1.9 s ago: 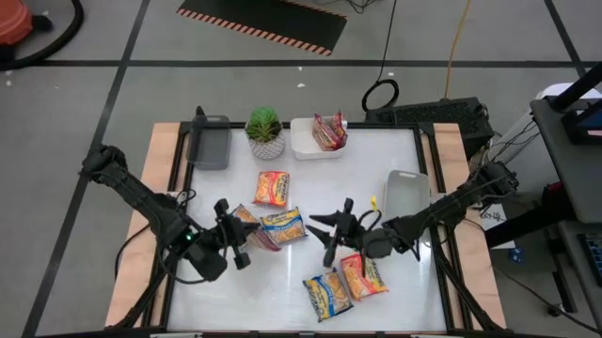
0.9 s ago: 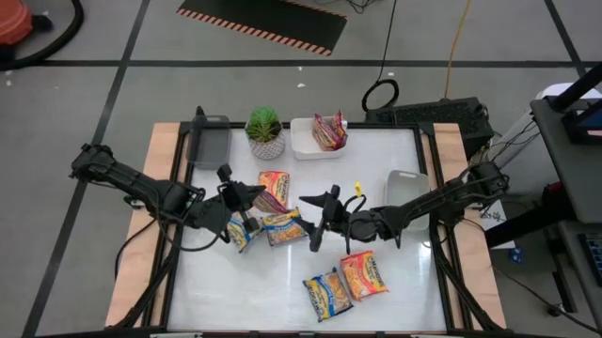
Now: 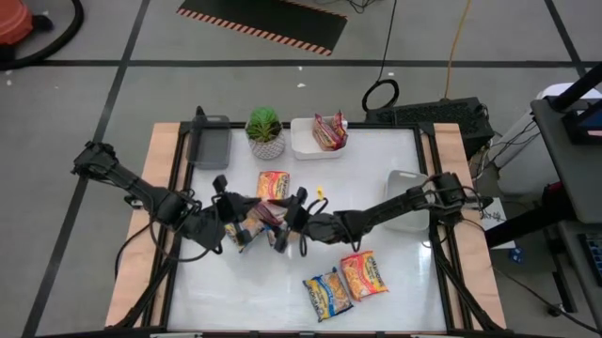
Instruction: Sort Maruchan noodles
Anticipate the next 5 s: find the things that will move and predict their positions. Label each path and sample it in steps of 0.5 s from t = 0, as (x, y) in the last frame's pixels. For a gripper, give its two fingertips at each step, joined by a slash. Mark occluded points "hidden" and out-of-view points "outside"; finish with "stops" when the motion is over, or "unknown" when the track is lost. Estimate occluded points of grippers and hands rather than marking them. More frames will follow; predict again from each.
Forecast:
dark pink noodle packet: (263, 213) (264, 212) (264, 209) (258, 205) (258, 195) (276, 169) (281, 158) (297, 134) (300, 122) (305, 124) (306, 126)
robot's left gripper: (261, 198)/(261, 198) (262, 197)/(262, 197) (265, 195)/(265, 195) (262, 206)/(264, 213) (249, 197)/(258, 218) (235, 196)/(245, 216) (234, 201)/(243, 221) (233, 202)/(243, 222) (234, 200)/(244, 220) (234, 199)/(243, 219) (235, 192)/(245, 212)
robot's right gripper: (260, 216)/(268, 200) (261, 217)/(269, 201) (265, 216)/(269, 207) (266, 211)/(269, 204) (267, 202)/(270, 195) (285, 177)/(289, 171) (291, 169)/(295, 163) (303, 146)/(308, 142) (303, 134)/(309, 130) (307, 135)/(313, 132) (309, 139)/(316, 136)

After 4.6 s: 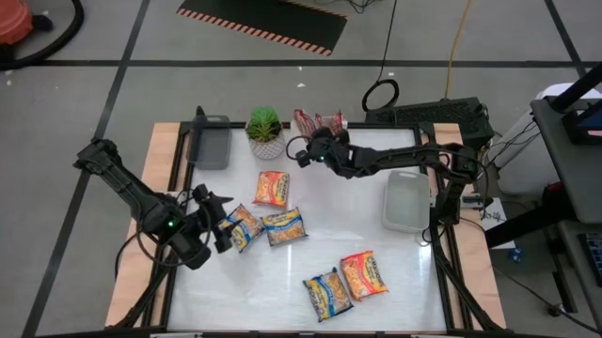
dark pink noodle packet: (306, 126) (307, 126) (317, 122) (315, 127) (313, 130) (314, 131) (307, 134) stops
robot's right gripper: (309, 137)/(315, 135) (309, 137)/(315, 134) (317, 133)/(323, 132) (314, 138)/(320, 137) (312, 142)/(318, 141) (314, 143)/(320, 142) (311, 143)/(320, 141) (307, 141)/(318, 136) (299, 186)/(306, 174) (299, 237)/(302, 224) (303, 246)/(306, 232)

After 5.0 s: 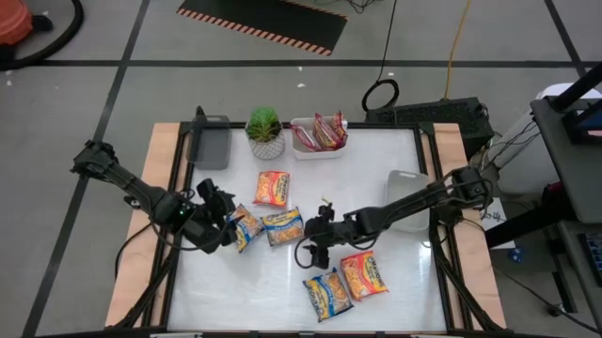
blue noodle packet: (284, 226) (284, 226) (284, 226) (284, 226) (289, 224) (300, 222) (311, 219) (317, 224) (326, 233) (328, 235) (328, 239)
robot's left gripper: (236, 196)/(245, 215) (235, 207)/(244, 226) (235, 220)/(244, 238) (234, 223)/(244, 242) (236, 219)/(246, 237) (250, 227)/(257, 248) (279, 235)/(284, 257) (304, 239)/(310, 260) (315, 243)/(321, 266) (324, 246)/(327, 269) (325, 246)/(327, 269)
robot's right gripper: (303, 246)/(306, 232) (304, 243)/(307, 229) (304, 239)/(308, 228) (306, 233)/(306, 233) (306, 222)/(306, 222) (312, 211)/(312, 211) (322, 204)/(322, 204) (330, 214)/(330, 214) (343, 222)/(343, 222) (344, 224)/(344, 224) (342, 230)/(342, 230)

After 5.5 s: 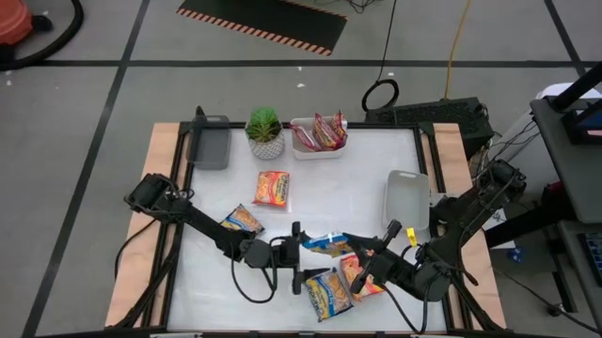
blue noodle packet: (328, 244) (328, 246) (328, 247) (328, 248) (312, 230) (266, 168) (232, 141) (220, 172) stops
robot's left gripper: (328, 245)/(330, 269) (331, 245)/(331, 268) (331, 251)/(331, 261) (330, 252)/(330, 260) (304, 231)/(305, 239) (261, 179)/(263, 185) (218, 137)/(223, 142) (209, 138)/(212, 143) (207, 159)/(212, 164) (210, 158)/(222, 172) (219, 156)/(228, 171)
robot's right gripper: (344, 234)/(344, 234) (342, 237)/(342, 237) (343, 236)/(343, 236) (344, 235)/(344, 234) (354, 230)/(360, 223) (354, 215)/(361, 208) (346, 200)/(352, 193) (344, 197)/(351, 190) (345, 201)/(351, 194) stops

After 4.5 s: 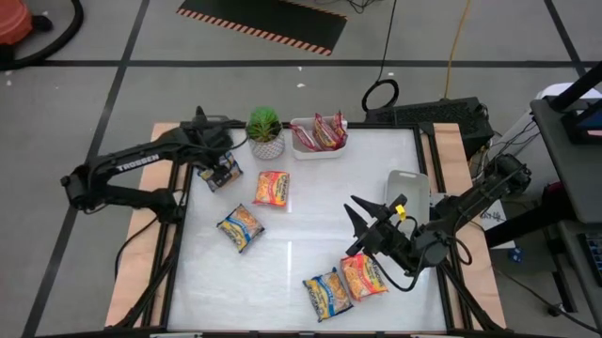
blue noodle packet: (220, 172) (220, 172) (221, 173) (220, 171) (219, 175) (219, 180) (220, 181) (222, 182) (225, 183) (228, 184) (230, 184)
dark gray bin: (210, 143) (210, 143) (211, 142) (213, 138) (213, 142) (213, 149) (214, 149) (216, 150) stops
robot's left gripper: (210, 158)/(222, 172) (219, 156)/(228, 171) (225, 165)/(228, 171) (223, 163)/(225, 169) (223, 168)/(226, 173) (221, 171)/(227, 181) (228, 169)/(232, 180) (228, 168)/(231, 176) (230, 170)/(234, 178) (232, 170)/(237, 180) (237, 174)/(239, 178)

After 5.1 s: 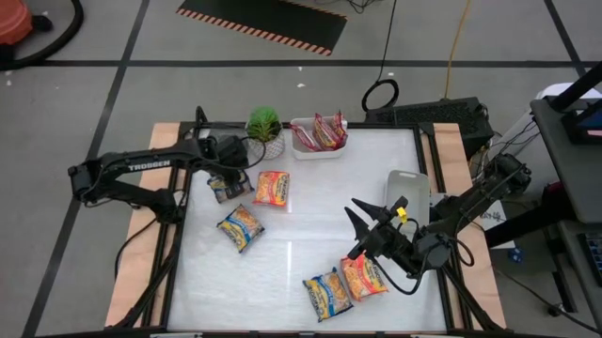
blue noodle packet: (230, 184) (241, 179) (247, 176) (245, 176) (245, 174) (243, 169) (231, 142) (219, 128) (218, 126) (222, 126) (227, 125)
robot's left gripper: (237, 174)/(239, 178) (242, 160)/(243, 164) (240, 161)/(242, 166) (239, 157)/(249, 172) (244, 160)/(250, 171) (245, 158)/(246, 162) (233, 129)/(233, 134) (219, 121)/(219, 125) (218, 122)/(218, 126) (232, 120)/(232, 124) (229, 116)/(229, 120)

